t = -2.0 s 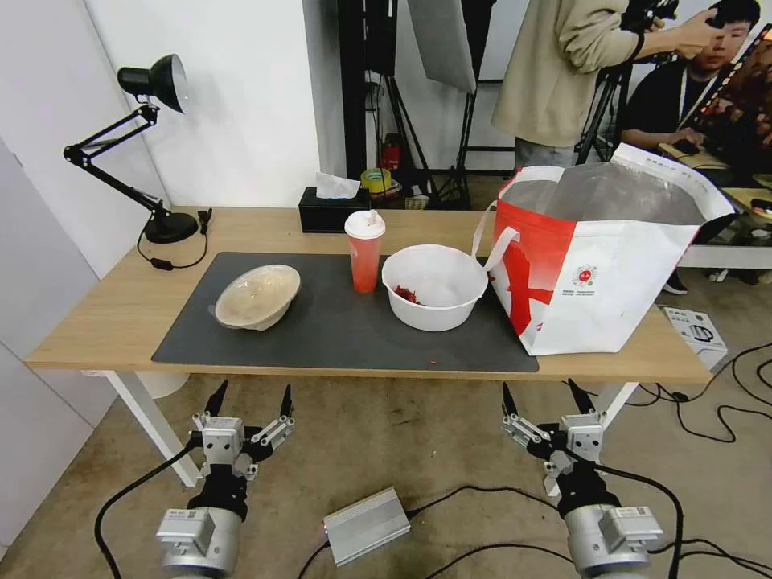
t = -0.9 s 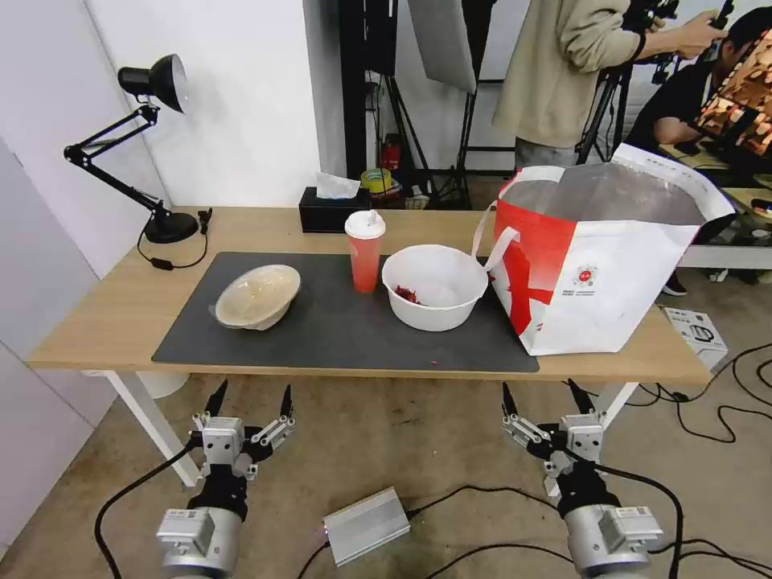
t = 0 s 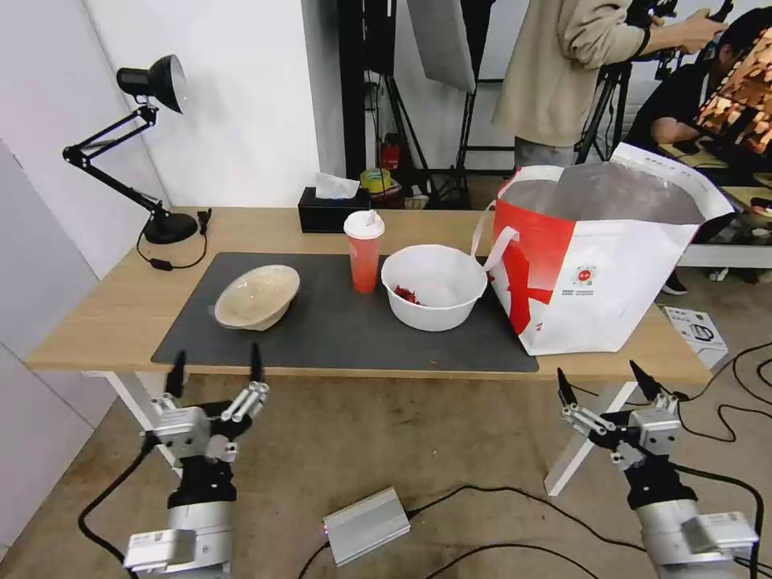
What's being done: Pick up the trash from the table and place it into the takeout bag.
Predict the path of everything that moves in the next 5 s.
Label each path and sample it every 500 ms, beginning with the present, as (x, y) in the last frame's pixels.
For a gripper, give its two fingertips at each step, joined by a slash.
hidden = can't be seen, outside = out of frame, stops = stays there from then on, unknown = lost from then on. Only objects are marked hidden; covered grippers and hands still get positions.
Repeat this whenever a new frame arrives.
robot's left gripper: (183, 358)/(258, 348) (176, 352)/(252, 340) (183, 356)/(258, 344) (184, 365)/(259, 353) (189, 369)/(263, 356) (188, 366)/(261, 354) (198, 361)/(271, 357) (210, 365)/(281, 365) (211, 367)/(281, 367) (217, 366)/(286, 366) (218, 367)/(287, 367)
robot's right gripper: (631, 364)/(561, 372) (630, 344)/(558, 357) (595, 342)/(527, 361) (555, 322)/(497, 357) (538, 296)/(485, 336) (507, 285)/(461, 328) (481, 278)/(442, 322) (464, 277)/(430, 321) (444, 275)/(415, 319) stops

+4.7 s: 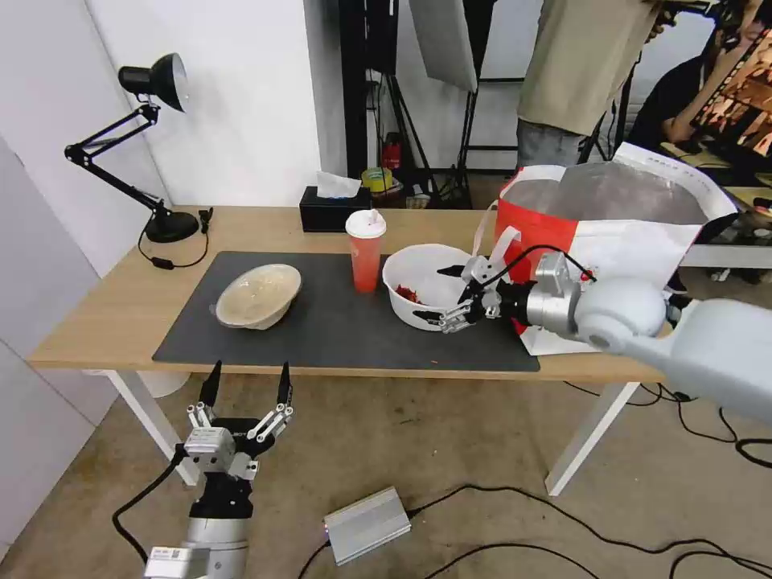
white plastic bowl: (434, 286) (434, 286) (434, 286) (434, 286) (434, 286) (434, 286) (433, 285) (432, 284) (431, 283) (429, 275) (428, 266)
robot's right gripper: (440, 272)/(416, 313) (439, 272)/(419, 311) (431, 274)/(414, 312) (426, 286)/(410, 323) (424, 288)/(408, 324) (423, 292)/(406, 327) (423, 296)/(406, 331) (430, 293)/(413, 326) (437, 289)/(419, 319) (434, 293)/(418, 319) (429, 306)/(422, 319)

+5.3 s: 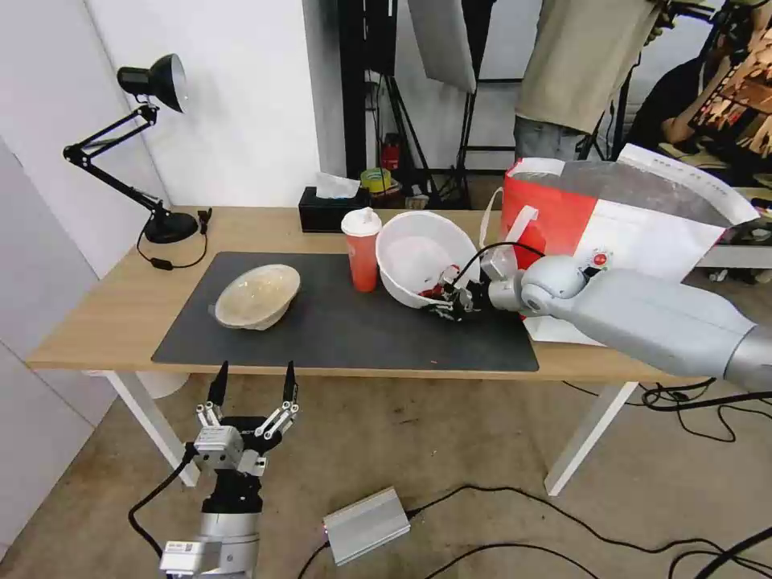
white plastic bowl: (427, 261) (429, 260) (431, 259) (436, 258) (440, 257) (440, 256) (433, 253) (426, 250) (438, 236) (443, 221) (455, 201)
robot's left gripper: (225, 367)/(292, 365) (228, 368)/(295, 366) (229, 368)/(296, 367) (229, 366)/(297, 365) (232, 366)/(299, 366) (234, 368)/(302, 369) (233, 367)/(301, 367) (235, 370)/(303, 370) (240, 374)/(306, 375) stops
robot's right gripper: (429, 307)/(425, 313) (427, 310)/(427, 310) (427, 307)/(427, 307) (426, 299)/(426, 299) (426, 297)/(426, 297) (424, 295)/(424, 295) (414, 299)/(414, 299) (408, 301)/(408, 301) (420, 293)/(420, 294) (424, 283)/(424, 283) (416, 282)/(416, 282)

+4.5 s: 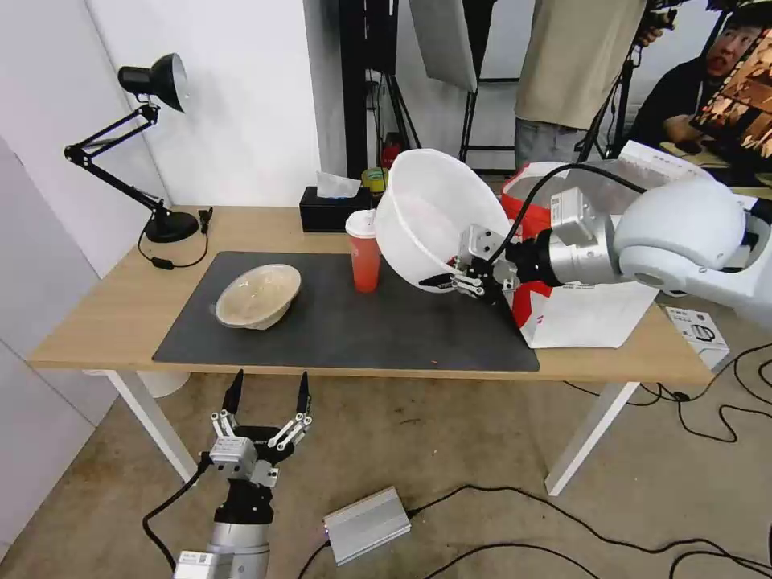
white plastic bowl: (443, 221) (455, 201) (468, 181) (490, 160) (526, 136) (562, 113) (586, 107) (603, 111) (609, 139) (614, 144) (615, 152)
robot's right gripper: (424, 283)/(424, 283) (416, 282)/(416, 282) (439, 256)/(439, 256) (462, 231)/(462, 231) (496, 206)/(496, 206) (528, 178)/(528, 179) (552, 162)/(552, 162) (568, 172)/(567, 172) (575, 193)/(575, 193) (580, 197)/(580, 197) (580, 202)/(580, 202)

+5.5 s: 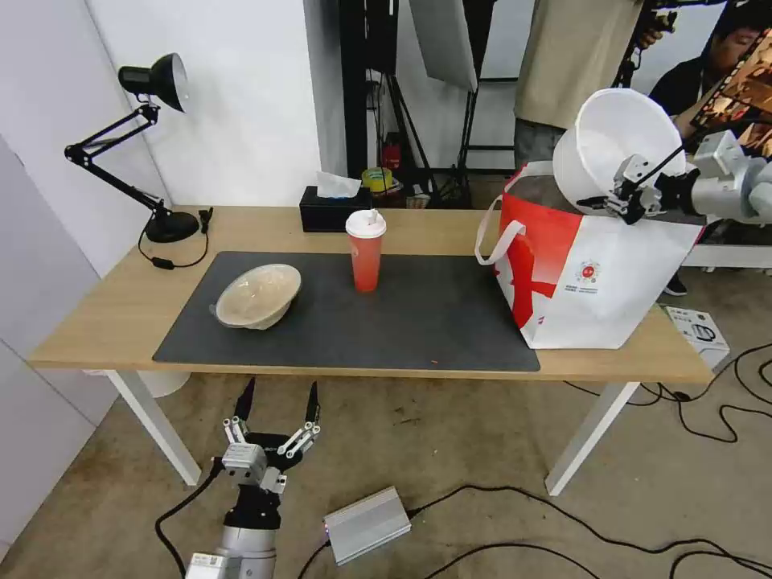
white plastic bowl: (618, 153) (619, 152) (610, 169) hidden hidden hidden hidden hidden hidden hidden hidden
robot's left gripper: (252, 383)/(316, 386) (252, 382)/(316, 386) (254, 382)/(317, 385) (255, 380)/(318, 384) (256, 380)/(319, 384) (257, 379)/(320, 383) (257, 378)/(320, 382) (257, 377)/(320, 381) (230, 385)/(296, 383) stops
robot's right gripper: (582, 201)/(581, 202) (583, 200)/(583, 200) (580, 182)/(568, 204) (591, 162)/(565, 207) (592, 152)/(565, 200) (585, 145)/(557, 195) (584, 123)/(547, 176) (605, 140)/(553, 196) (567, 112)/(496, 160) (578, 188)/(508, 225) (584, 252)/(511, 282)

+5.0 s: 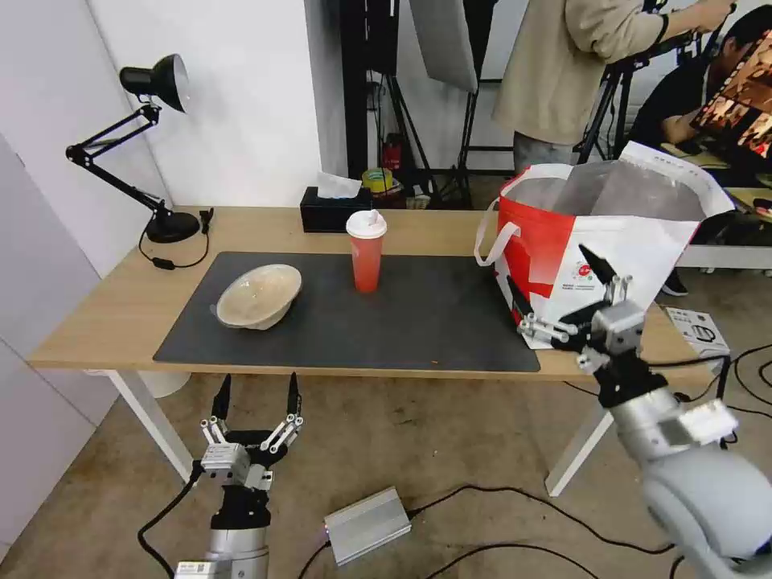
robot's left gripper: (227, 380)/(294, 377) (220, 377)/(289, 374) (214, 373)/(283, 369) (214, 371)/(283, 367) (218, 372)/(286, 370) (232, 372)/(298, 372) (234, 376)/(299, 375) stops
robot's right gripper: (584, 252)/(511, 282) (576, 303)/(504, 326) (562, 330)/(492, 353) (553, 337)/(484, 361) (545, 337)/(478, 361) (548, 318)/(482, 342) (520, 285)/(462, 312) (496, 255)/(446, 280) (487, 238)/(441, 260) (477, 246)/(435, 264) (461, 249)/(421, 265)

